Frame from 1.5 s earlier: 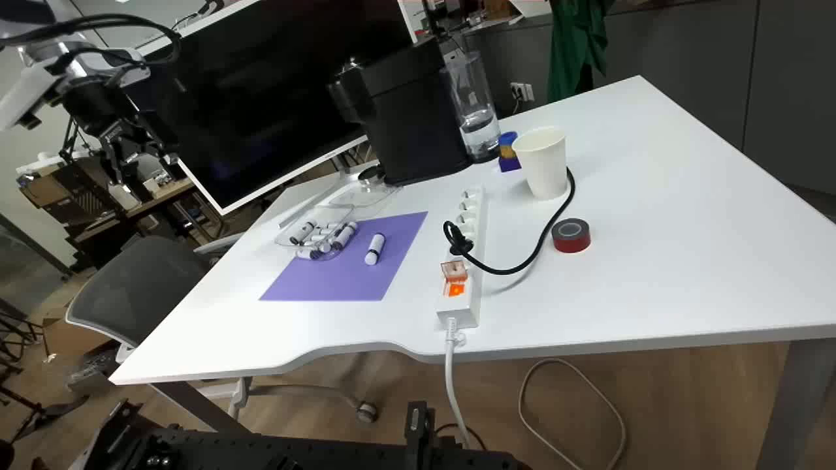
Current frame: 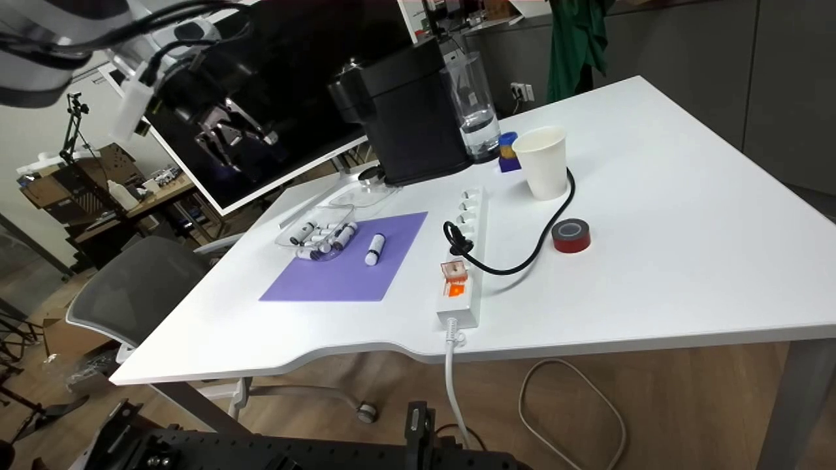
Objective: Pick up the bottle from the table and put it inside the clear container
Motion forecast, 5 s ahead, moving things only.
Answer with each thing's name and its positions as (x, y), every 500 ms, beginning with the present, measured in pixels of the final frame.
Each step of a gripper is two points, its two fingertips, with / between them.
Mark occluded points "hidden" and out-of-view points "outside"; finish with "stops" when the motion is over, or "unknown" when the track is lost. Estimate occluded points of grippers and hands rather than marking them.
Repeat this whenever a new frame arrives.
small white bottle with dark band: (375, 249) (375, 249) (375, 249) (375, 249) (375, 249) (375, 249) (375, 249) (357, 256) (347, 235) (340, 196) (334, 200)
gripper: (285, 156)/(260, 175) (332, 169)/(306, 182) (357, 169)/(322, 187) (399, 182)/(356, 200) (409, 212)/(369, 227) (406, 227)/(371, 239) (395, 234)/(377, 240) (371, 250)/(362, 251) (363, 225)/(353, 227) (352, 190)/(342, 193) (347, 194)/(338, 198)

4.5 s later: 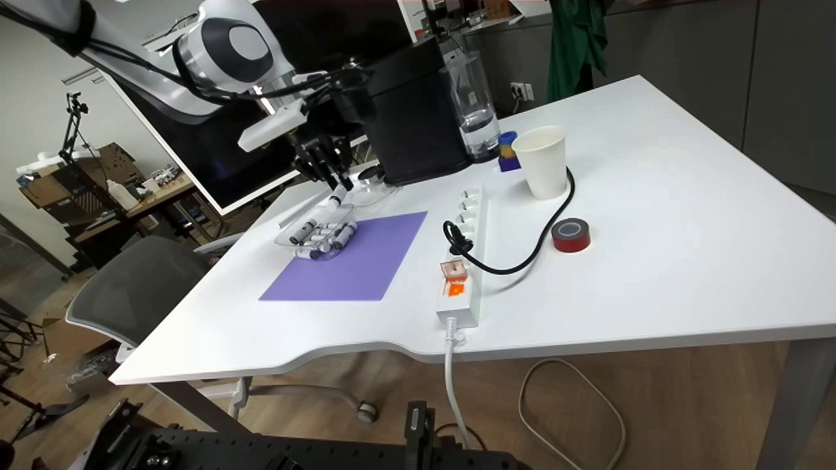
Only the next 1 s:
small white bottle with dark band: (340, 193) (333, 201) (317, 219)
gripper: (351, 189)/(342, 192) (346, 196)/(337, 199) (331, 213)/(321, 217)

